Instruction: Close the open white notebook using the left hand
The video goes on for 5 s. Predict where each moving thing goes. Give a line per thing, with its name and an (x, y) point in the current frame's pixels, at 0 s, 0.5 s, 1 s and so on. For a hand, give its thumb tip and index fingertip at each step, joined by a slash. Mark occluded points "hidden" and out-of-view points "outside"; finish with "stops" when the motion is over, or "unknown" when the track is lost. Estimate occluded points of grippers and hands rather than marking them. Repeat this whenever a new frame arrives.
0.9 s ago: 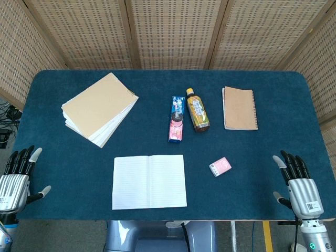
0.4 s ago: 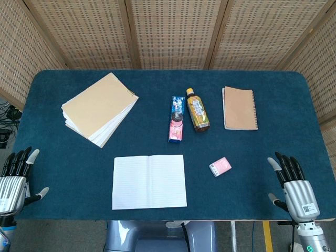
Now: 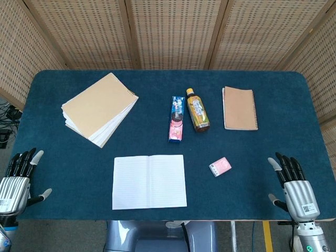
white lined notebook: (150, 182) (150, 182) (150, 182) (150, 182) (150, 182) (150, 182) (150, 182) (150, 179) (151, 177) (158, 176) (166, 178)
left robot hand: (51, 190)/(43, 151) (74, 202)/(77, 165) (95, 212)/(106, 178) (108, 211)/(120, 181) (117, 210)/(131, 182) (121, 212)/(136, 185) (122, 211)/(136, 185) (121, 205)/(134, 180) (124, 202)/(141, 177) (132, 200)/(152, 172) (144, 197)/(165, 169)
right robot hand: (269, 195)/(269, 159) (269, 195)/(268, 159) (270, 195)/(270, 158) (270, 194)/(270, 157) (271, 192)/(271, 154) (270, 192)/(271, 155) (268, 192)/(269, 154) (261, 190)/(260, 154) (262, 190)/(262, 153) (268, 191)/(269, 154) (269, 191)/(270, 154)

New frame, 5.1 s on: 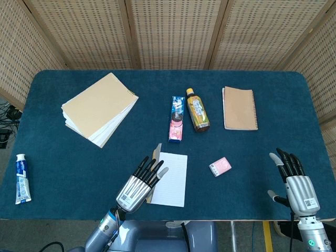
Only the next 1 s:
left robot hand: (147, 196)/(168, 168) (149, 195)/(167, 169) (137, 191)/(154, 165)

